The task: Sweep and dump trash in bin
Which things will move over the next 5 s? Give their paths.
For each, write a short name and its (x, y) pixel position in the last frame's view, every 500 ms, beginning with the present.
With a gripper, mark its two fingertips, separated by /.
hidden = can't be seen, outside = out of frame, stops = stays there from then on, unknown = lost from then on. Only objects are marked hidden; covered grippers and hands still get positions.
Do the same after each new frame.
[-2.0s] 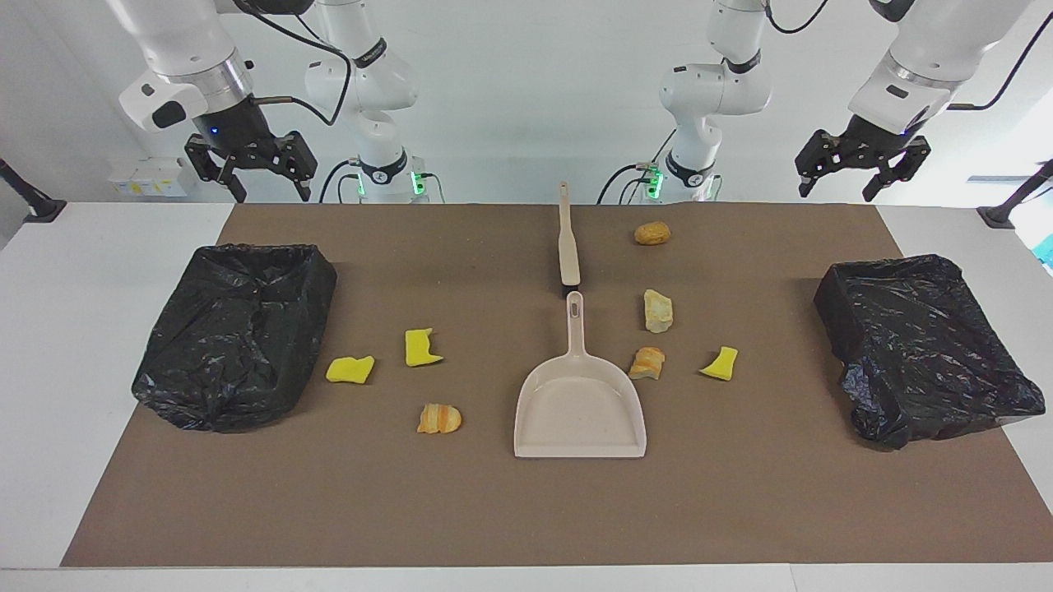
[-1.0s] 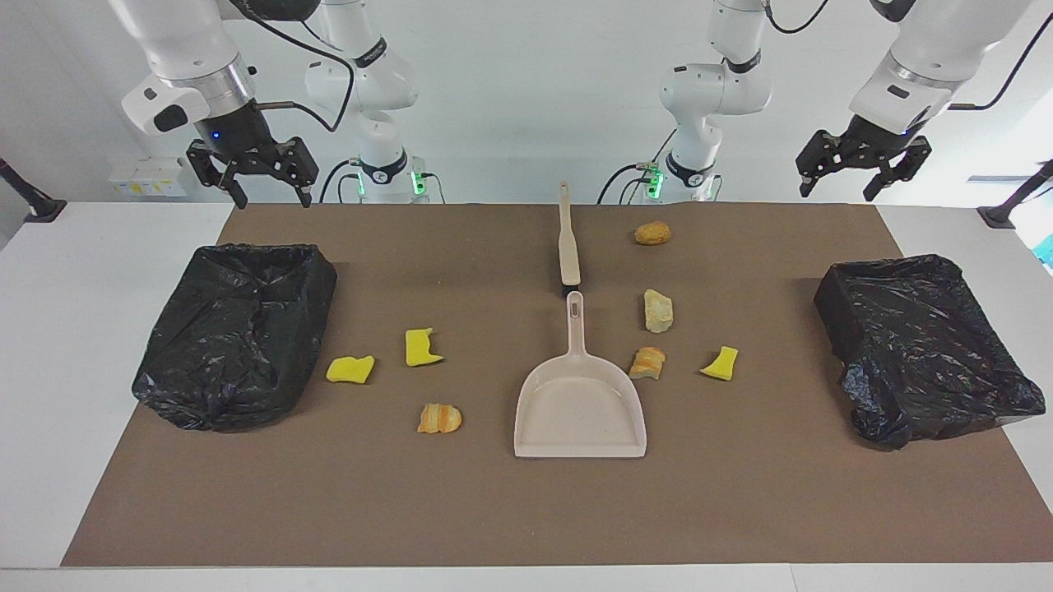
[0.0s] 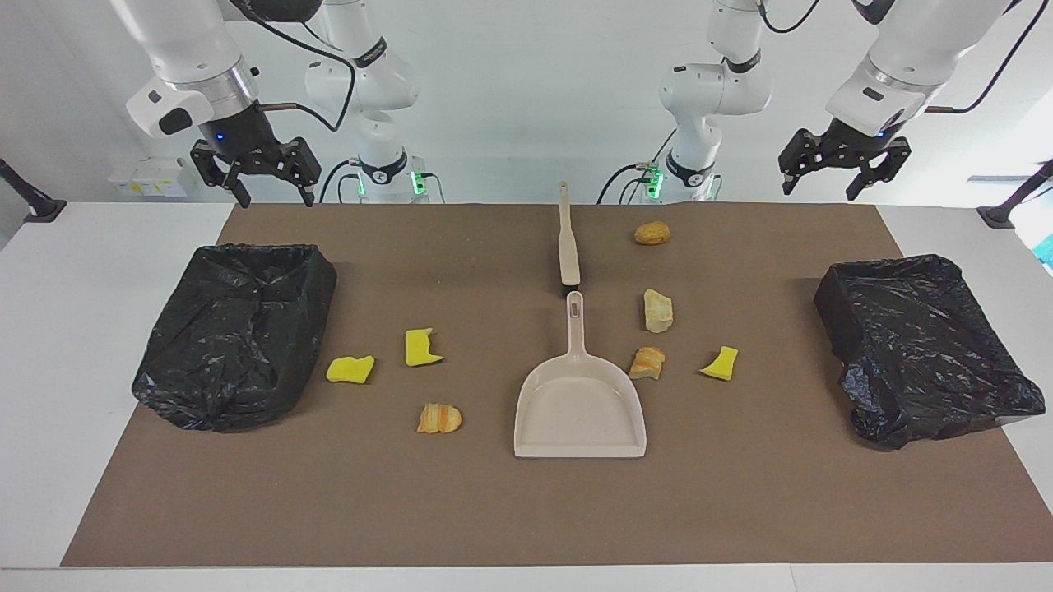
beige dustpan: (579, 396) (579, 396) (579, 396) (579, 396) (579, 396) (579, 396) (579, 396) (580, 396) (581, 396) (574, 396) (547, 385)
beige hand brush: (568, 243) (568, 243) (568, 243) (568, 243) (568, 243) (568, 243) (568, 243) (574, 240) (592, 232) (624, 224) (647, 217)
robot's left gripper: (789, 191)/(848, 195) (737, 200)/(792, 205) (634, 208)/(683, 213) (573, 198)/(617, 200) (555, 203)/(595, 204) (547, 208)/(585, 210) (546, 212)/(581, 214) (558, 215)/(569, 216) (577, 202)/(588, 201) (596, 193)/(606, 188) (610, 200)/(616, 192)
robot's right gripper: (249, 204)/(308, 203) (252, 205)/(311, 203) (271, 215)/(329, 213) (330, 256)/(385, 254) (406, 293)/(458, 294) (491, 315)/(540, 316) (535, 324)/(582, 328) (548, 329)/(582, 331) (551, 328)/(574, 329) (552, 330)/(568, 328) (523, 318)/(538, 315)

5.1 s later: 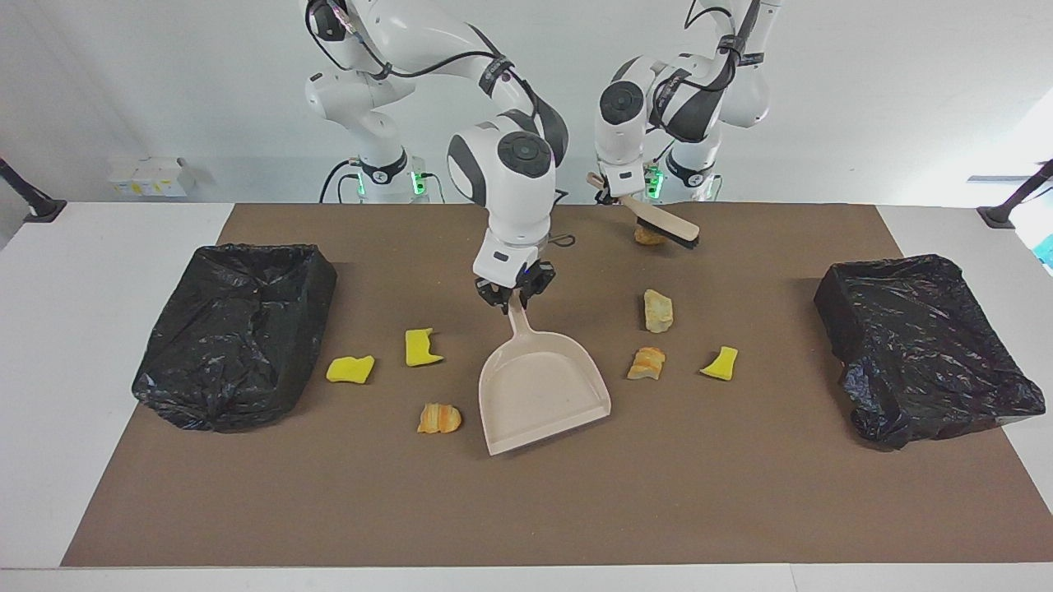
beige dustpan: (540, 381) (514, 347) (512, 333) (503, 328) (503, 329) (506, 329) stops
beige hand brush: (652, 215) (658, 211) (667, 201) (657, 205) (642, 220) (642, 244) (647, 275) (650, 300) (680, 311) (748, 329) (751, 328)
brown oval bread roll: (652, 233) (652, 233) (652, 233) (650, 235) (645, 243) (643, 264) (640, 297) (633, 320) stops
pale bread chunk: (658, 311) (658, 311) (658, 311) (658, 311) (658, 311) (658, 311) (659, 324) (660, 346) stops
robot's left gripper: (612, 201)/(618, 193) (617, 199)/(622, 190) (631, 196)/(635, 186) (618, 203)/(621, 192) (604, 213)/(607, 203) (602, 236)/(606, 227) (601, 265)/(606, 257) (609, 276)/(617, 270) (645, 277)/(655, 273) (729, 289)/(741, 288) (729, 288)/(742, 286)
robot's right gripper: (507, 312)/(523, 308) (457, 294)/(469, 284) (449, 299)/(457, 286) (436, 307)/(441, 293) (438, 311)/(442, 297) (441, 312)/(445, 299) stops

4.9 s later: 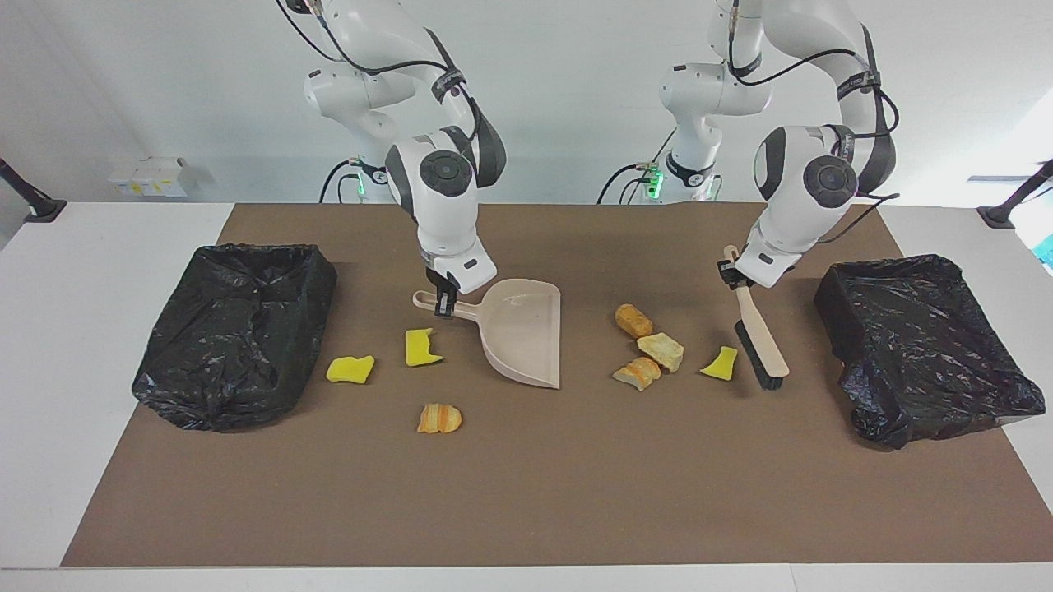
beige dustpan: (512, 327) (521, 324) (527, 322) (533, 322) (536, 322) (536, 322) (536, 322) (536, 322) (534, 323) (526, 327) (504, 328)
beige hand brush: (757, 327) (732, 329) (679, 323) (617, 307) (573, 283) (609, 300) (651, 342) (611, 330) (574, 309) (588, 302) (599, 276)
brown oval bread roll: (633, 321) (633, 321) (626, 317) (597, 306) (546, 296) (548, 296) (548, 296) (548, 296) (546, 295) (538, 300) (519, 301)
pale bread chunk: (661, 350) (661, 350) (635, 344) (573, 329) (523, 319) (523, 319) (523, 319) (523, 319) (517, 316) (505, 314) (484, 316)
striped croissant piece: (638, 373) (638, 373) (625, 376) (604, 377) (610, 363) (610, 363) (607, 362) (578, 345) (547, 325) (538, 332) (516, 334)
yellow sponge wedge: (721, 363) (714, 365) (661, 359) (595, 345) (543, 332) (543, 332) (543, 332) (542, 331) (529, 326) (520, 326) (499, 328)
robot's left gripper: (732, 287)/(745, 286) (715, 290)/(727, 289) (674, 289)/(686, 290) (609, 269)/(620, 271) (570, 246)/(582, 248) (609, 259)/(621, 261) (663, 305)/(675, 309) (645, 305)/(655, 311) (593, 270)/(603, 276) (593, 261)/(604, 264) (589, 235)/(601, 235)
robot's right gripper: (447, 318)/(450, 304) (458, 318)/(460, 304) (461, 317)/(463, 304) (471, 318)/(472, 305) (473, 319)/(474, 306) (473, 319)/(474, 306) (473, 319)/(474, 306) (473, 319)/(474, 306) (470, 320)/(471, 307) (462, 322)/(463, 309) (439, 323)/(441, 309)

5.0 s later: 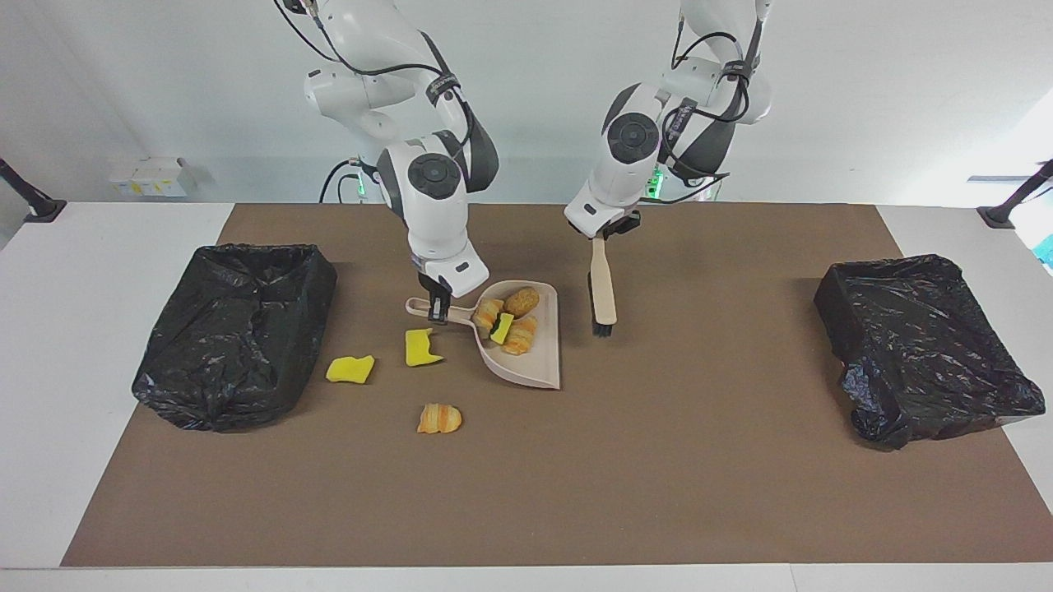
beige dustpan: (507, 329) (463, 314) (396, 301) (318, 288) (251, 285) (207, 287) (174, 288) (159, 288) (161, 281) (212, 280) (287, 298)
beige hand brush: (601, 280) (578, 235) (566, 229) stops
brown oval bread roll: (522, 303) (481, 283) (415, 270) (342, 259) (283, 257) (250, 263) (247, 268) (285, 276) stops
pale bread chunk: (487, 317) (441, 303) (375, 293) (297, 281) (235, 276) (204, 280) (200, 292) (233, 306) (235, 306) (242, 303) hidden
striped croissant piece: (518, 335) (482, 319) (420, 306) (345, 296) (287, 298) (259, 310) (258, 324) (273, 331) (273, 331) (273, 331) hidden
yellow sponge wedge: (502, 329) (459, 314) (393, 305) (316, 293) (255, 291) (225, 299) (220, 313) (245, 331) (245, 331) (245, 331) hidden
robot's left gripper: (590, 238)/(602, 238) (563, 199)/(574, 198) (547, 196)/(557, 195) (550, 197)/(560, 197) (551, 197)/(566, 196) (545, 192)/(583, 188) (618, 188)/(662, 184) (684, 198)/(734, 198) (753, 225)/(808, 231) (777, 238)/(835, 245) (802, 231)/(862, 235)
robot's right gripper: (442, 323)/(444, 310) (392, 314)/(394, 299) (320, 314)/(321, 299) (233, 294)/(236, 278) (142, 275)/(149, 260) (99, 263)/(107, 247) (74, 253)/(85, 237) (62, 250)/(73, 235) (53, 236)/(65, 220) (115, 239)/(124, 224) (191, 262)/(201, 248)

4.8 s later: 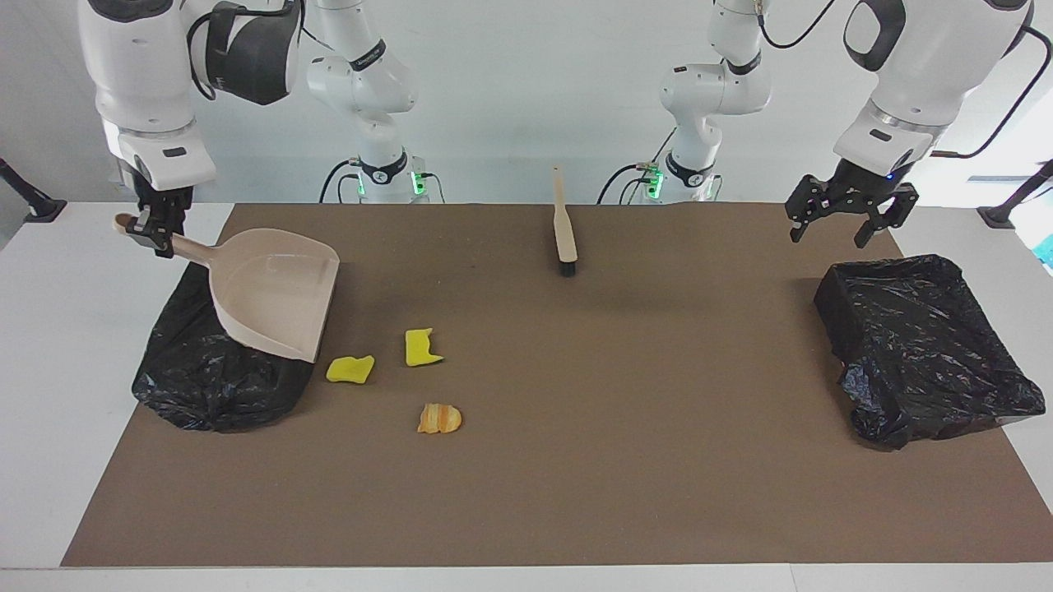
beige dustpan: (263, 286) (329, 320) (393, 353) (455, 374) (527, 386) (561, 395) stops
robot's left gripper: (797, 238)/(857, 242) (803, 230)/(864, 234) (803, 229)/(864, 232) (803, 227)/(863, 230) (800, 204)/(860, 207) (803, 203)/(863, 207) (803, 204)/(864, 207) (805, 204)/(866, 207) (816, 205)/(876, 206) (754, 227)/(811, 228) (671, 267)/(725, 272)
robot's right gripper: (165, 254)/(174, 240) (249, 275)/(263, 262) (334, 285)/(351, 276) (423, 296)/(441, 292) (506, 313)/(523, 311) (543, 329)/(564, 328) (531, 316)/(579, 313) (524, 271)/(570, 267) (531, 230)/(574, 226) (534, 205)/(574, 200) (537, 200)/(574, 198)

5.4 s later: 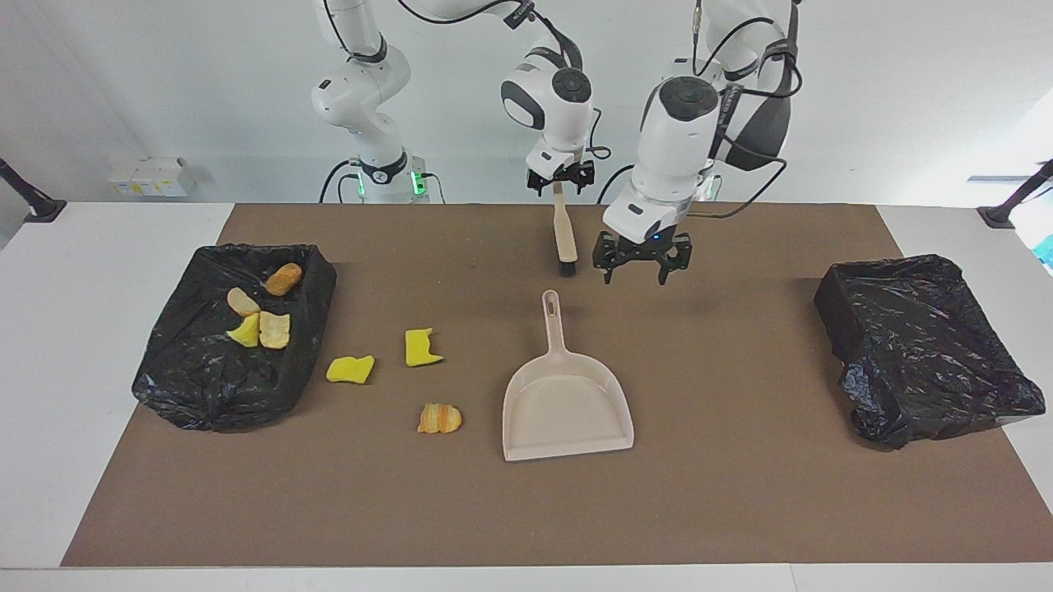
beige dustpan: (566, 396) (566, 396) (566, 396) (566, 397) (567, 401) (576, 397) (589, 378) (584, 350) (580, 337) stops
beige hand brush: (564, 227) (563, 227) (539, 231) (487, 255) (434, 286) (377, 321) (323, 346) (335, 354) (389, 353) (455, 345) (508, 327)
flat yellow sponge piece: (350, 368) (350, 368) (350, 368) (350, 368) (350, 368) (350, 368) (350, 368) (365, 364) (414, 342) (472, 315) (472, 307)
L-shaped yellow sponge piece: (421, 347) (421, 347) (421, 347) (421, 347) (421, 347) (421, 347) (421, 347) (421, 347) (443, 344) (476, 338) (513, 312)
robot's left gripper: (608, 282)/(658, 282) (556, 307)/(602, 309) (528, 320)/(572, 320) (524, 325)/(563, 324) (545, 332)/(560, 332) (592, 324)/(607, 328) (635, 314)/(646, 324) (647, 310)/(653, 322) (643, 300)/(647, 310) stops
robot's right gripper: (542, 194)/(577, 192) (550, 196)/(566, 195) (539, 203)/(550, 204) (485, 213)/(495, 215) (442, 244)/(453, 245) (388, 277)/(400, 279) (314, 301)/(327, 301) (321, 308)/(334, 308) (374, 314)/(387, 314) (452, 302)/(464, 302) (510, 282)/(522, 282)

